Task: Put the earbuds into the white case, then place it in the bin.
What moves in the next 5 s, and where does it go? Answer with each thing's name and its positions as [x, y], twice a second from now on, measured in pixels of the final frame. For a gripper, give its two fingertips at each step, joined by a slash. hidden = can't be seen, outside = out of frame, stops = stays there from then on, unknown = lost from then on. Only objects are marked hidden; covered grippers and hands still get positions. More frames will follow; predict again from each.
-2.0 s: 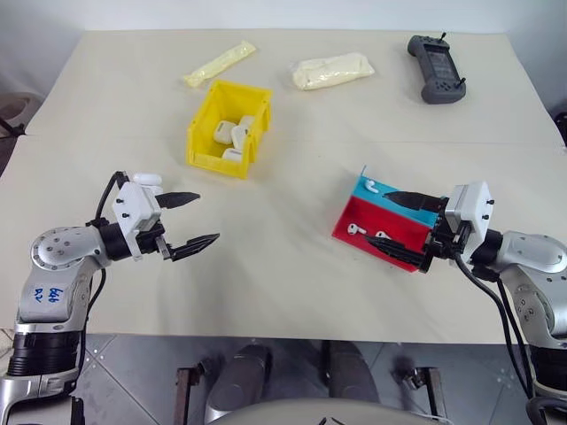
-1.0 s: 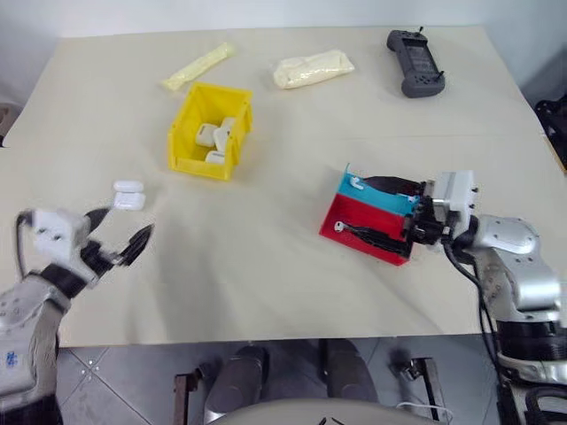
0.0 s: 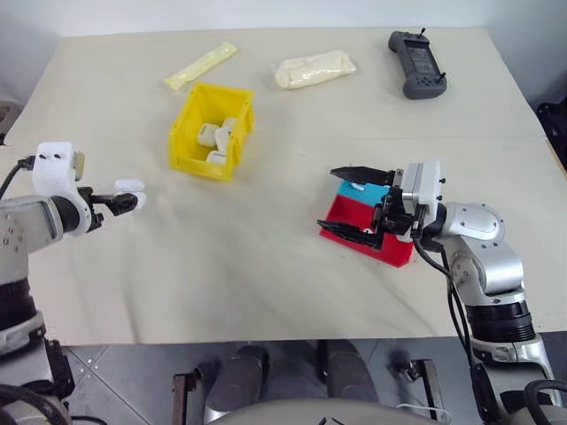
white earbud charging case: [130, 194] [129, 195] [130, 195] [127, 202] [184, 208] [334, 206] [344, 218] [325, 212] stops
left gripper: [119, 203]/[137, 200] [131, 202]/[149, 202] [135, 202]/[154, 203] [132, 208]/[147, 209] [176, 203]/[206, 225] [328, 189]/[350, 231] [340, 199]/[358, 247] [321, 194]/[339, 238] [322, 194]/[341, 236] stops
right gripper: [330, 171]/[317, 221] [332, 172]/[316, 222] [334, 173]/[315, 222] [334, 173]/[315, 221] [354, 172]/[337, 222] [449, 206]/[418, 248] [466, 234]/[431, 270] [395, 215]/[375, 256] [384, 217]/[370, 254] [373, 219]/[363, 252] [374, 224]/[368, 249]

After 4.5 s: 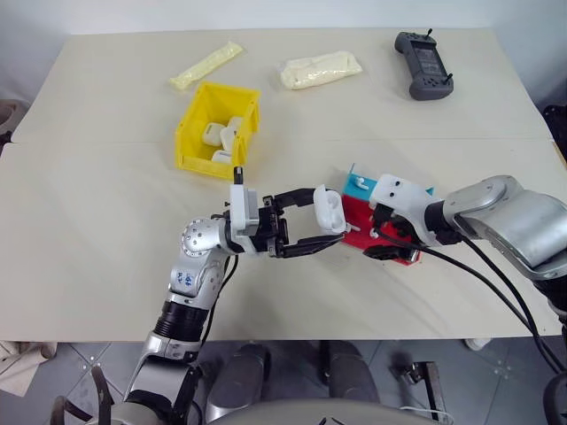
white earbud charging case: [330, 211] [328, 211] [327, 212] [327, 212] [328, 213] [319, 199] [315, 197] [317, 196] [316, 197] [315, 200] [317, 204]
white earbud: [377, 234] hidden hidden hidden hidden [375, 190] [352, 163] [333, 175] [330, 175] [325, 179] [323, 180]
left gripper: [324, 194]/[345, 236] [323, 195]/[344, 236] [322, 196]/[343, 236] [322, 197]/[343, 236] [322, 198]/[343, 238] [314, 184]/[335, 222] [312, 187]/[331, 223] [313, 185]/[333, 224] [312, 187]/[330, 226] [310, 189]/[329, 228] [312, 192]/[331, 232]
right gripper: [373, 219]/[363, 252] [374, 224]/[368, 249] [376, 229]/[372, 245] [373, 230]/[372, 240] [374, 231]/[373, 238] [371, 195]/[367, 206] [350, 155]/[341, 169] [331, 166]/[322, 182] [329, 166]/[320, 182] [323, 169]/[315, 184] [321, 172]/[315, 187]

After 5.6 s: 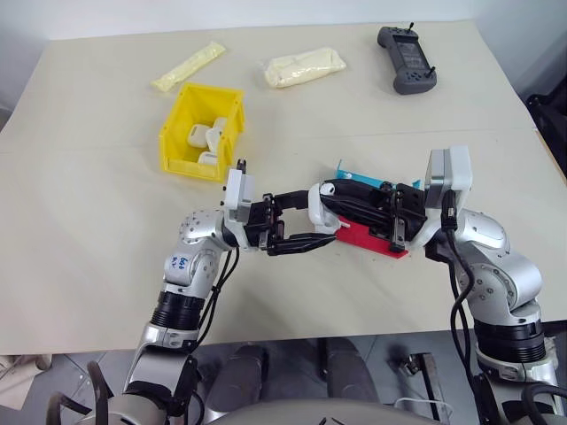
white earbud charging case: [323, 209] [326, 201] [316, 201] [296, 210] [294, 213] [292, 214] [291, 214] [286, 214] [285, 214] [285, 213] [290, 209]
white earbud: [327, 189] [331, 187] [321, 190] [300, 200] [298, 204] [296, 205] [293, 205] [289, 204] [288, 204] [288, 203] [293, 200]
left gripper: [319, 197]/[337, 236] [321, 189]/[341, 229] [311, 188]/[331, 227] [291, 197]/[311, 235] [289, 200]/[310, 238] [287, 201]/[309, 238] [285, 202]/[307, 238] [281, 202]/[303, 237] [280, 202]/[302, 237] [280, 201]/[302, 236] [285, 197]/[306, 233]
right gripper: [324, 182]/[320, 197] [336, 181]/[328, 216] [387, 193]/[371, 239] [432, 187]/[411, 228] [392, 153]/[377, 192] [362, 158]/[353, 190] [332, 163]/[329, 189] [334, 167]/[331, 186] [336, 172]/[335, 184] [340, 174]/[339, 182] [355, 174]/[353, 183]

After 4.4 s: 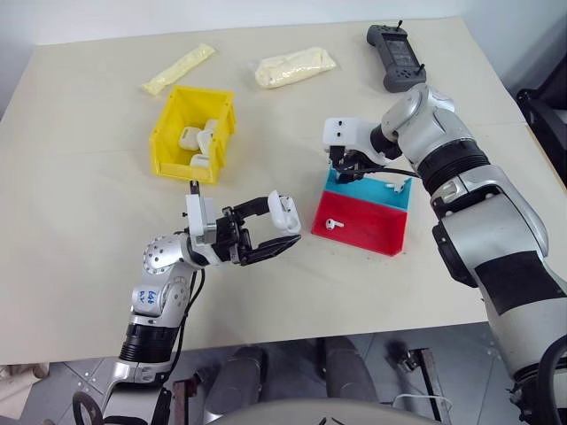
white earbud charging case: [284, 213] [289, 210] [293, 207] [299, 203] [306, 200] [311, 197] [308, 197] [305, 196] [286, 215] [303, 223] [302, 221]
white earbud: [287, 204] [292, 200] [297, 197] [303, 193] [311, 190] [315, 188] [312, 187] [309, 187] [293, 208] hidden hidden
white earbud: hidden hidden [371, 179] [360, 191] [338, 191] [320, 196] [316, 200] [312, 204] [295, 221] hidden hidden
left gripper: [279, 202]/[301, 236] [284, 198]/[305, 234] [289, 195]/[309, 231] [294, 192]/[313, 229] [301, 189]/[320, 227] [306, 188]/[323, 225] [303, 187]/[321, 223] [300, 186]/[319, 221] [287, 200]/[293, 236] [304, 208]/[309, 243] [303, 205]/[308, 240]
right gripper: [338, 174]/[337, 182] [352, 174]/[350, 183] [366, 173]/[363, 183] [360, 186]/[355, 198] [338, 185]/[330, 197] [320, 191]/[312, 204] [328, 194]/[318, 218] [337, 197]/[325, 231] [355, 222]/[351, 234] [293, 216]/[291, 221] [337, 234]/[336, 238]

